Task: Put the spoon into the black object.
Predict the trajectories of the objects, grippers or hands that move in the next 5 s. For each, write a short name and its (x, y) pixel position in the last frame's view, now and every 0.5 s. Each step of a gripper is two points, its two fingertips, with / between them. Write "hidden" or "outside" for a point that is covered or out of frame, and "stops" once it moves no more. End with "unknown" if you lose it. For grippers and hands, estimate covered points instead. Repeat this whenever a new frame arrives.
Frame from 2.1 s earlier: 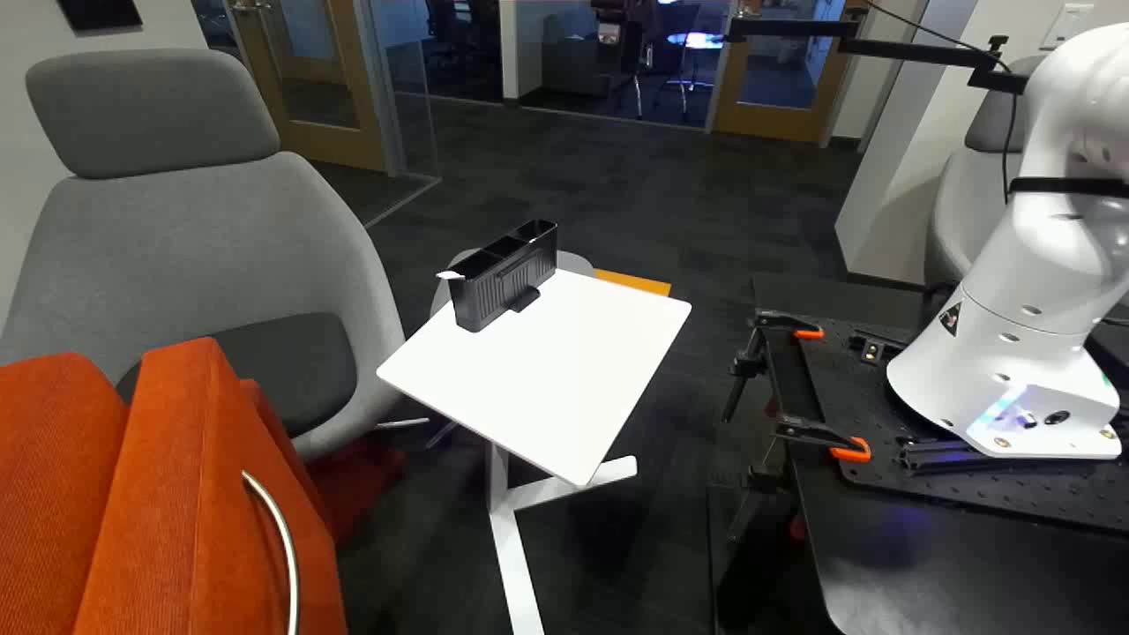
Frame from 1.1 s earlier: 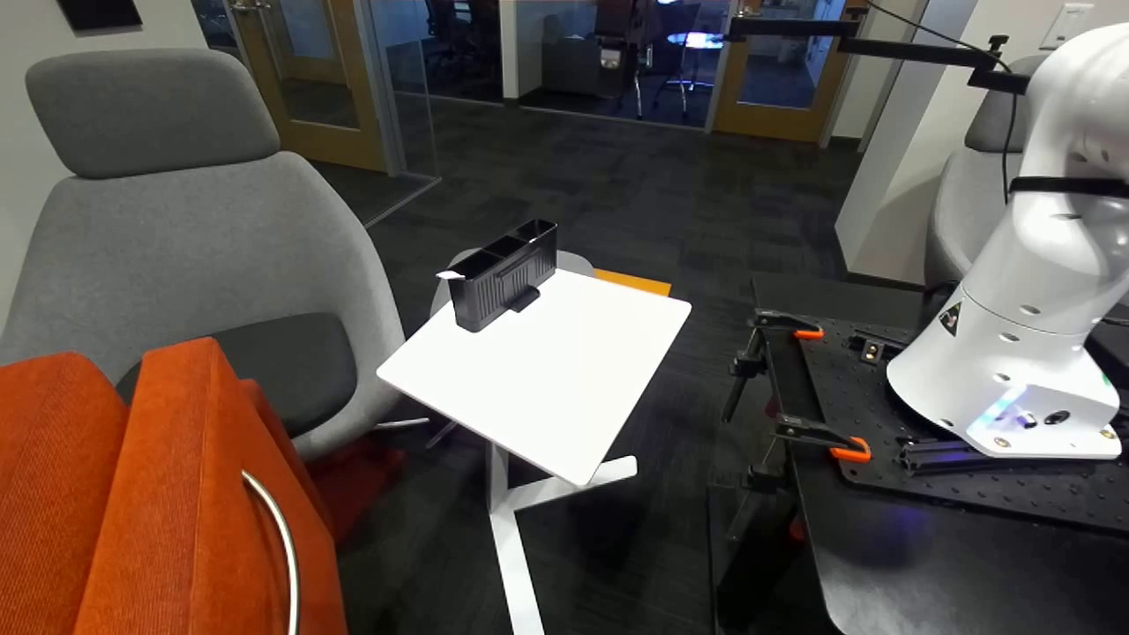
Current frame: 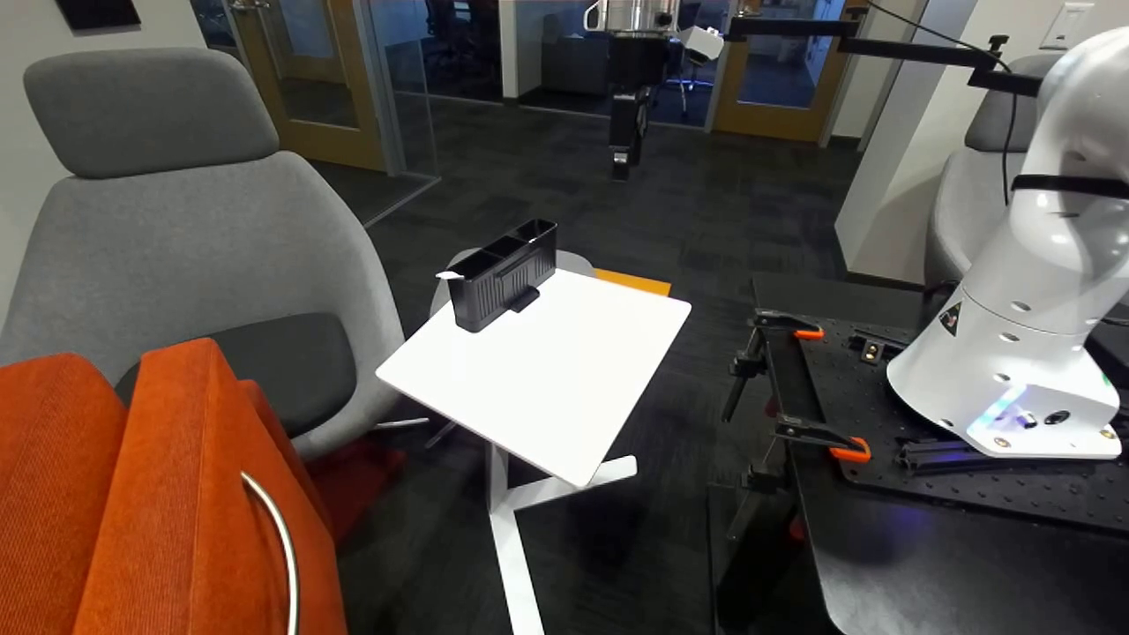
gripper: (630, 165)/(620, 178) (619, 223)/(620, 248) (614, 266)/(616, 292) (606, 268)/(612, 296) (588, 288)/(600, 318) (586, 293)/(598, 323) (586, 299)/(601, 329) (574, 302)/(591, 333) (568, 310)/(582, 338) (565, 317)/(570, 328) (563, 323)/(565, 327)

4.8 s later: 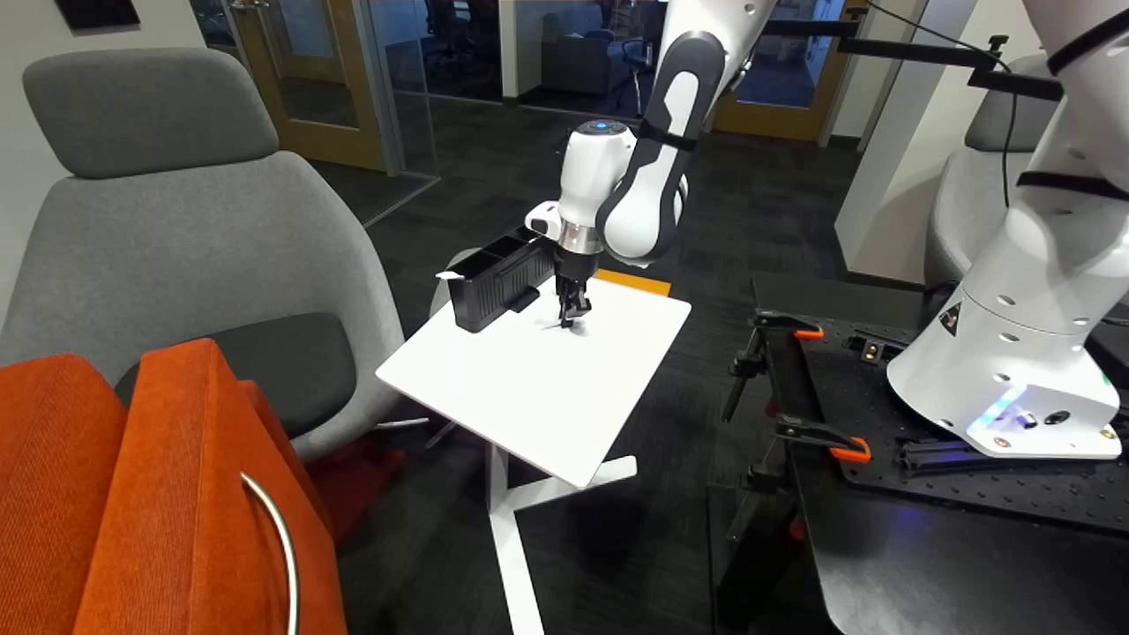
white plastic fork: (558, 323) (561, 308) (594, 263) (600, 239) (589, 208) (570, 186) (554, 178) (534, 194) (524, 223) (521, 235) (519, 241)
gripper: (564, 319)/(566, 323) (565, 307)/(567, 311) (587, 265)/(591, 268) (604, 241)/(608, 244) (591, 201)/(596, 204) (566, 171)/(572, 173) (555, 166)/(561, 167) (521, 163)/(527, 163) (513, 177)/(519, 176) (499, 192)/(505, 191) (495, 204)/(503, 203)

